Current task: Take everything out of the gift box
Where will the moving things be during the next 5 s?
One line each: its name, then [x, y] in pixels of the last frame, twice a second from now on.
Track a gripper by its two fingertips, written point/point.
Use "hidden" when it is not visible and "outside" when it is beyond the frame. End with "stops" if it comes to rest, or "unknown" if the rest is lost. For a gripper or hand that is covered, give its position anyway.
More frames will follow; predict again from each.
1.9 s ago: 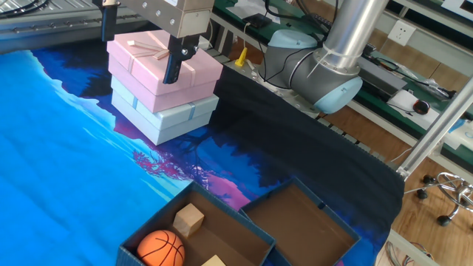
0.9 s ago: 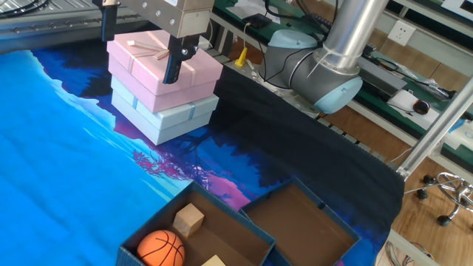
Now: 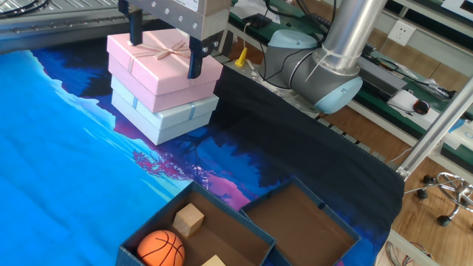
robot gripper: [136, 44]/[193, 78] [149, 59]/[190, 83] [157, 75]/[183, 92] [156, 92]/[169, 99] [161, 102]/[168, 105] [173, 109]/[181, 112] [176, 103]/[183, 107] [176, 94]/[183, 97] [177, 86]/[183, 89] [184, 82]/[191, 85] [192, 68]/[199, 71]

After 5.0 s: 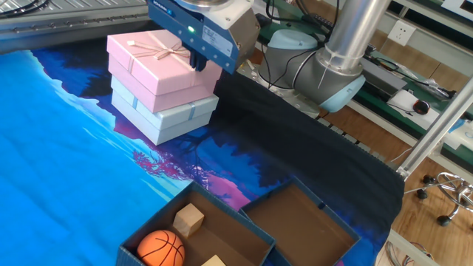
small orange basketball: [160, 250] [160, 250] [160, 250] [160, 250] [160, 250] [161, 250] [161, 250] [161, 250] [161, 253] [165, 255] [168, 257]
robot gripper: [192, 68]/[199, 71] [193, 67]/[199, 70] [184, 110]/[191, 114] [184, 190]/[200, 202] [174, 233]/[203, 251] [164, 245]/[199, 265] [155, 245]/[193, 265] [147, 245]/[187, 265] [142, 248]/[183, 265] [146, 249]/[182, 265] [149, 250]/[181, 265]

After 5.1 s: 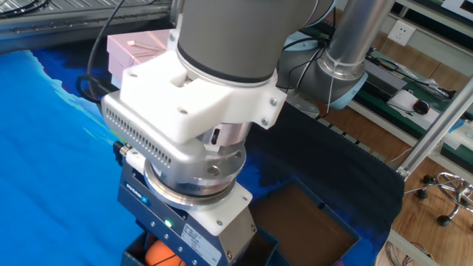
small orange basketball: [168, 257] [169, 256] [182, 246] [154, 220] [127, 195] [105, 174] [102, 182] [99, 188] [98, 189] stops
robot gripper: [149, 250]/[181, 265] [153, 247]/[182, 265] [166, 236]/[196, 263] [138, 210]/[170, 235] [109, 183]/[144, 207] [86, 162]/[123, 185] [82, 171]/[116, 192] [79, 178]/[113, 197] [77, 181]/[113, 199] [76, 181]/[113, 199] [72, 181]/[116, 201]

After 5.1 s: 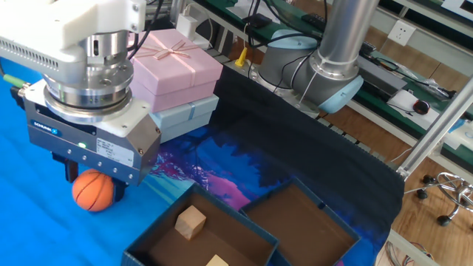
robot gripper: [71, 181]/[117, 201] [70, 180]/[117, 199] [81, 173]/[128, 195] [123, 163]/[171, 190] [189, 192]/[222, 217] [202, 217]/[229, 242] [188, 219]/[215, 244] [184, 228]/[211, 253] [187, 228]/[213, 252] [190, 227]/[216, 251] [195, 227]/[220, 251]

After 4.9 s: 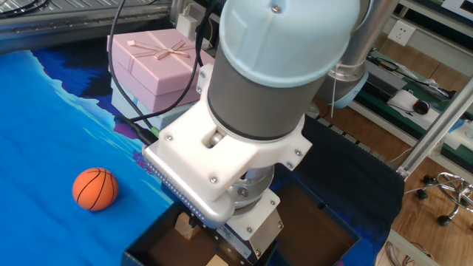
robot gripper: [192, 226]/[218, 250] [204, 228]/[229, 253] [200, 231]/[225, 255] [186, 230]/[212, 254] [194, 231]/[220, 256] [196, 229]/[222, 253] [192, 224]/[218, 249] [190, 225]/[216, 250] [193, 227]/[219, 252] [202, 237]/[228, 262] [200, 229]/[226, 254]

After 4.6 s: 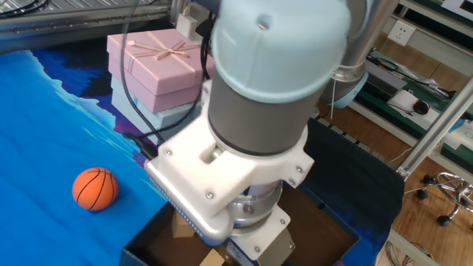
robot gripper: [202, 237]/[228, 262] [199, 226]/[225, 252] [196, 216]/[222, 241] [183, 221]/[209, 247] [176, 230]/[202, 256] [184, 233]/[210, 258] [183, 228]/[209, 253] [179, 223]/[205, 249] [179, 226]/[204, 252] [186, 229]/[211, 255] [182, 230]/[208, 256]

